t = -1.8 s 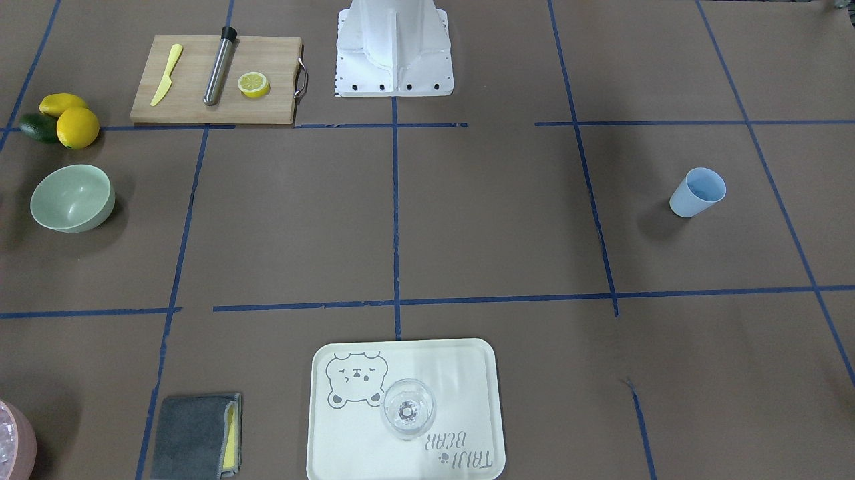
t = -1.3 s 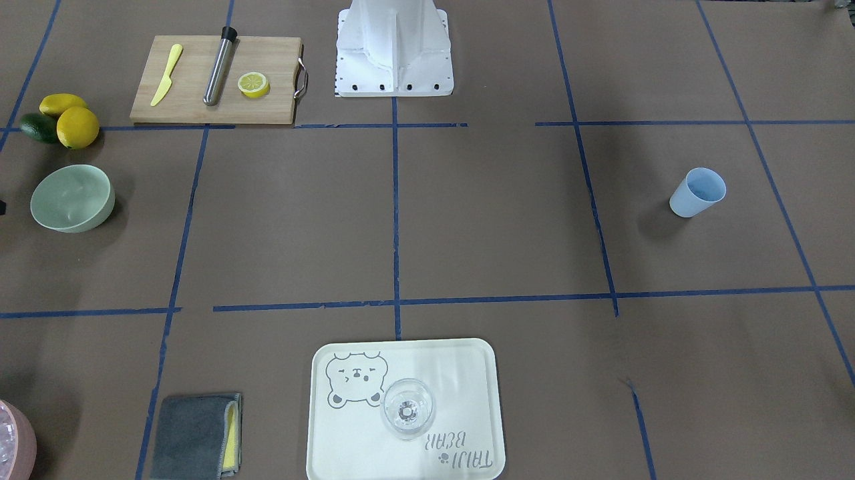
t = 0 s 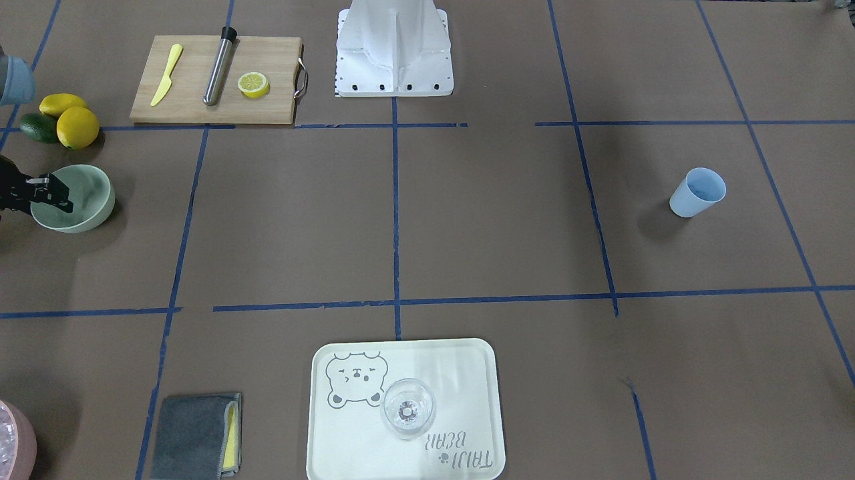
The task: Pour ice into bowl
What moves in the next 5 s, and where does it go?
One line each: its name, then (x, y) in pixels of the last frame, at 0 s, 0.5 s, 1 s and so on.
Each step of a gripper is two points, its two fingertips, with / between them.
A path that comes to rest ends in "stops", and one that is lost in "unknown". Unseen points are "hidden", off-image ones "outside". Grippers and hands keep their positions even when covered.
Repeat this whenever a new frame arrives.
green bowl: (72, 199) (91, 198) (147, 196) (285, 192) (396, 191) (453, 195) (472, 198) (471, 201) stops
robot's left gripper: outside outside outside outside outside/(837, 167) (846, 199)/(798, 170) (825, 210)/(774, 185) (837, 207)/(781, 192) (822, 178)/(768, 169) (788, 164)/(744, 160) (759, 160)/(716, 159)
robot's right gripper: (73, 208)/(36, 213) (63, 209)/(59, 210) (101, 207)/(99, 207) (235, 210)/(232, 209) (395, 180)/(393, 179) (442, 186)/(440, 185) (444, 195)/(441, 194) (435, 185)/(407, 179) (388, 188)/(348, 179) (362, 209)/(322, 199) (355, 216)/(314, 205)

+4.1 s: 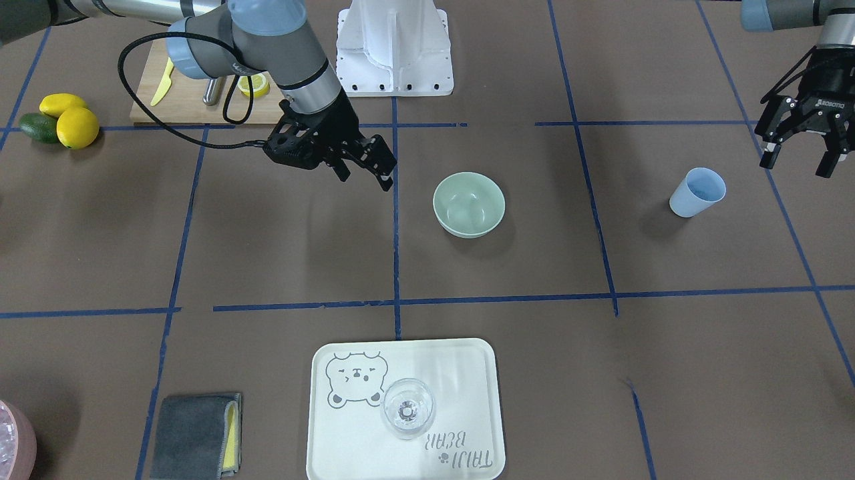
light blue cup: (697, 192) (697, 192) (697, 192) (697, 192) (697, 192) (697, 192) (697, 192) (697, 192) (700, 193) (702, 194) (669, 193)
robot's left gripper: (819, 174)/(766, 166) (782, 163)/(738, 160) (752, 160)/(710, 159) (721, 164)/(681, 162) (711, 178)/(670, 177) (705, 183)/(665, 183) (712, 191)/(671, 192) (715, 202)/(673, 205) (716, 210)/(675, 213) (714, 213)/(678, 217) (713, 216)/(681, 218)
robot's right gripper: (383, 191)/(343, 182) (360, 211)/(319, 201) (353, 217)/(313, 206) (350, 220)/(309, 209) stops

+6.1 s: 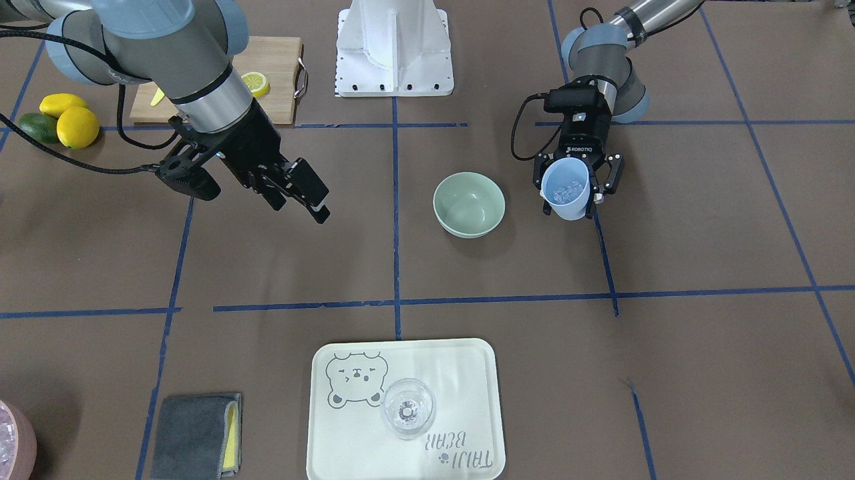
light blue cup: (566, 188) (537, 188) (527, 190) (521, 193) (515, 196) (523, 189) (531, 183) (539, 176) (594, 169) (629, 173) (660, 179)
ice cubes: (566, 193) hidden hidden hidden hidden hidden hidden (466, 212) stops
robot's left gripper: (587, 218)/(550, 214) (555, 214)/(525, 212) (540, 216)/(524, 218) (530, 220)/(528, 222) (518, 213)/(525, 217) (514, 203)/(527, 209) (514, 195)/(528, 203) (549, 194)/(537, 200) (603, 194)/(569, 192) (673, 192)/(637, 191) (711, 202)/(676, 204)
robot's right gripper: (325, 219)/(284, 208) (316, 220)/(276, 208) (310, 224)/(270, 211) (308, 225)/(268, 212) (296, 228)/(258, 214) (268, 236)/(232, 219) (259, 239)/(223, 221) (262, 237)/(226, 219) (263, 234)/(227, 218) (267, 230)/(230, 215) (271, 226)/(233, 212)

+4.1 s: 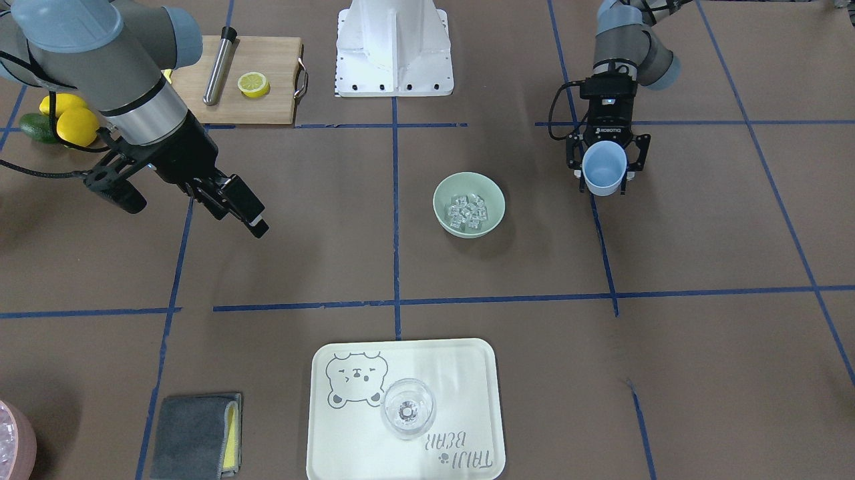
light blue cup: (604, 168) (634, 174) (665, 180) (696, 186) stops
robot's left gripper: (613, 194)/(577, 192) (684, 194)/(648, 193) (711, 203)/(676, 205) (709, 209)/(675, 210) (708, 210)/(675, 211) (704, 212)/(672, 213) (707, 209)/(666, 209) (714, 205)/(670, 205) (715, 188)/(671, 183) (721, 155)/(677, 144) (745, 140)/(702, 125)
robot's right gripper: (263, 234)/(227, 217) (267, 229)/(230, 214) (271, 226)/(233, 212) (272, 225)/(234, 211) (274, 224)/(236, 210) (276, 223)/(238, 210) (281, 222)/(243, 209) (289, 222)/(251, 209) (293, 221)/(254, 210) (296, 221)/(256, 209) (301, 216)/(262, 205)

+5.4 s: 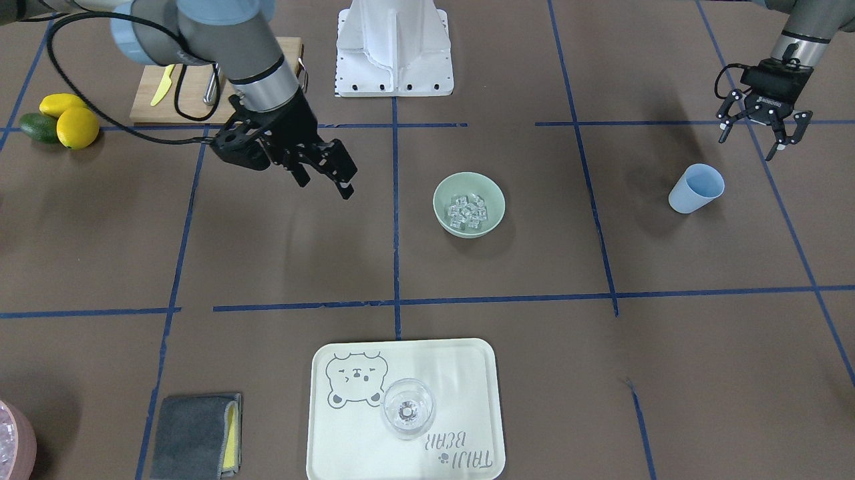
green bowl: (469, 205) (469, 205) (469, 205) (469, 205) (469, 204) (469, 203) (356, 204) (262, 206) (175, 208) (112, 208) (116, 203)
ice cubes: (466, 212) (466, 212) (466, 212) (466, 212) (467, 213) (468, 215) (361, 216) (271, 217) (188, 218) (128, 217) (130, 211)
robot's left gripper: (765, 158)/(722, 142) (798, 209)/(748, 193) (836, 243)/(777, 222) (833, 244)/(775, 222) (834, 244)/(775, 221) (834, 243)/(776, 221) (830, 238)/(774, 220) (824, 241)/(769, 225) stops
robot's right gripper: (346, 196)/(306, 185) (412, 191)/(371, 179) (443, 204)/(402, 193) (446, 206)/(414, 196) (436, 207)/(430, 205) (440, 200)/(438, 199) (341, 201)/(339, 200) (192, 209)/(190, 209) (92, 211)/(90, 211) stops

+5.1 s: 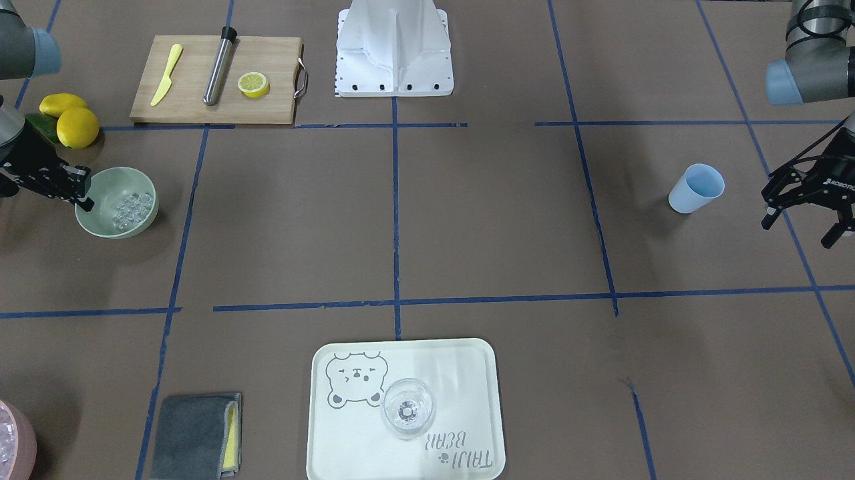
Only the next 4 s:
robot's left gripper: (822, 246)/(766, 228) (823, 246)/(767, 228) outside/(808, 224) outside outside outside outside outside outside
robot's right gripper: (92, 208)/(89, 208) (90, 205)/(59, 206) (17, 206)/outside outside outside outside outside outside outside

